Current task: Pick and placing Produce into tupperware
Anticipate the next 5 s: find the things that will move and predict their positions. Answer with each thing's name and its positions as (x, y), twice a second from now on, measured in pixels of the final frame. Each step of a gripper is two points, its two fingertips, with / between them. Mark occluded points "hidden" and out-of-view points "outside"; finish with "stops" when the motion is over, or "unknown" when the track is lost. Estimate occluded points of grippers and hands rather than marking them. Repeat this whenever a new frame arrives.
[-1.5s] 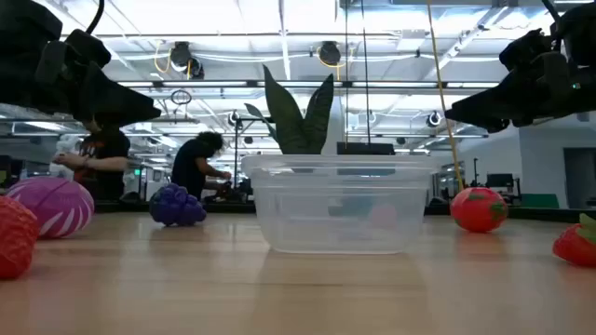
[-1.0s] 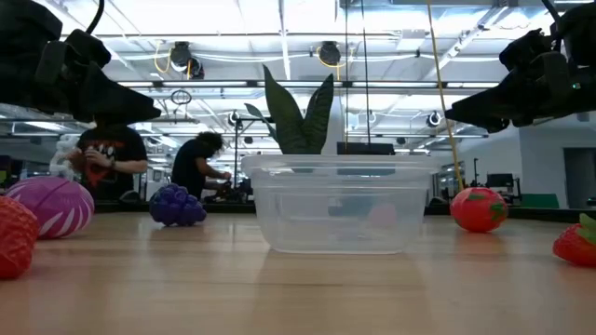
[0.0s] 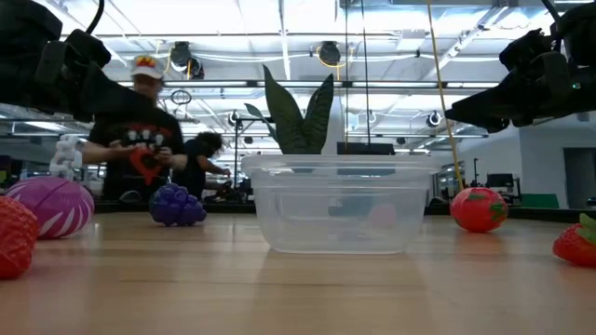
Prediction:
robot's left gripper: (160, 113)/(153, 104) (160, 113)/(153, 104) (161, 113)/(154, 104) (162, 106)/(156, 93) (163, 100)/(157, 86) (139, 26)/(134, 11) (125, 23)/(124, 10) (129, 42)/(131, 33) stops
robot's right gripper: (454, 119)/(448, 124) (454, 119)/(448, 124) (453, 116)/(447, 121) (449, 84)/(444, 98) (451, 58)/(445, 73) outside outside (453, 18)/(452, 32) (461, 59)/(460, 69) (465, 75)/(465, 89) (457, 78)/(465, 94)

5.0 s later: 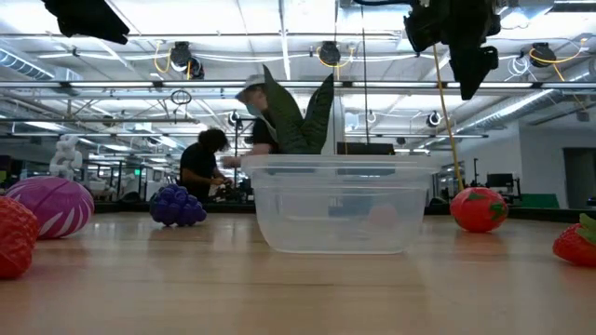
red toy dragon fruit: (479, 209) (479, 209) (479, 209) (479, 209) (479, 209) (463, 209) (458, 209) stops
robot's left gripper: (129, 43)/(131, 34) (129, 42)/(130, 34) (128, 43)/(130, 35) (121, 51)/(122, 44) (121, 51)/(122, 44) (121, 51)/(122, 44) (120, 53)/(121, 46) stops
robot's right gripper: (457, 78)/(465, 94) (451, 77)/(476, 90) (447, 90)/(478, 100) (450, 115)/(479, 121) (481, 161)/(511, 163) (463, 187)/(494, 195) (456, 185)/(487, 193) (456, 158)/(484, 170) (470, 154)/(469, 168) (450, 159)/(432, 164) (468, 155)/(444, 163)

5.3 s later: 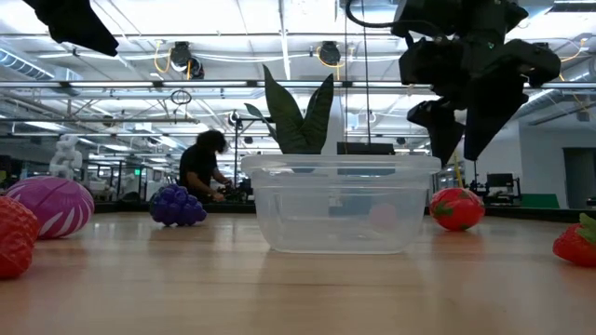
red toy dragon fruit: (456, 209) (456, 209) (456, 209) (456, 209) (456, 209) (456, 209) (456, 209) (456, 209) (456, 209) (455, 208) (447, 196)
robot's right gripper: (465, 154)/(439, 162) (482, 180)/(454, 185) (474, 179)/(449, 184) (468, 180)/(447, 185) (465, 179)/(446, 185) (469, 180)/(445, 186) (467, 178)/(439, 183) (473, 196)/(441, 199) (471, 211)/(440, 211) (465, 211)/(444, 211) (454, 200)/(435, 202)

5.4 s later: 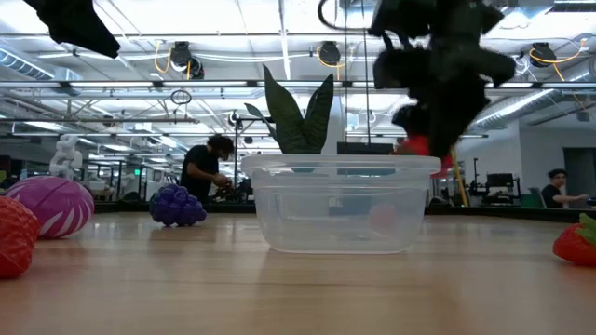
red toy dragon fruit: (423, 158) (390, 69) (339, 11) (329, 50) (319, 89) (324, 118) (322, 141) (329, 161) (328, 175) (328, 183) (328, 183)
robot's left gripper: (118, 57)/(121, 50) (125, 64)/(127, 59) stops
robot's right gripper: (430, 157)/(414, 165) (394, 62)/(375, 89) outside/(319, 27) outside/(303, 21) (327, 92)/(315, 111) (337, 126)/(324, 140) (328, 144)/(317, 156) (342, 164)/(329, 175) (332, 162)/(321, 173) (336, 187)/(324, 194) (338, 188)/(328, 195)

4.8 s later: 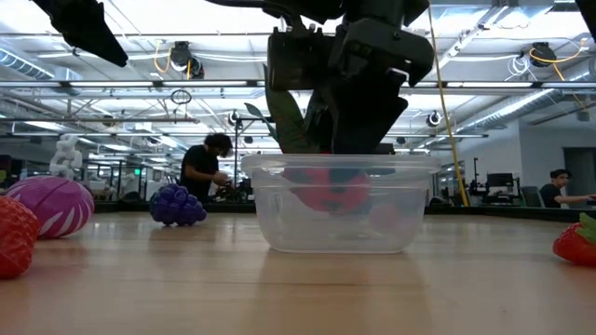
red toy dragon fruit: (328, 183) (328, 183) (330, 189) (334, 197) (331, 199) (333, 203) stops
robot's right gripper: (338, 188)/(328, 195) (339, 188)/(328, 195) (337, 189)/(327, 196) (346, 204)/(334, 209) (346, 203)/(336, 209) (342, 179)/(330, 191) (373, 67)/(356, 102) (415, 70)/(397, 86) (425, 111)/(386, 115) (417, 165)/(378, 155) (413, 178)/(375, 168)

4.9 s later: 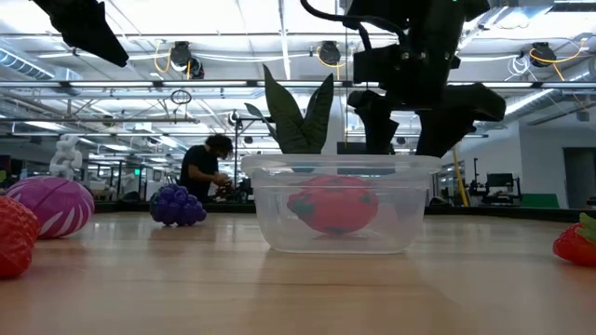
robot's right gripper: (412, 176)/(374, 165) (406, 176)/(369, 168) (408, 192)/(371, 181) (406, 204)/(371, 191) (397, 203)/(365, 190) (403, 215)/(372, 201) (399, 213)/(374, 202) (393, 210)/(379, 204) (391, 209)/(382, 205) (395, 211)/(387, 207) (400, 210)/(393, 206)

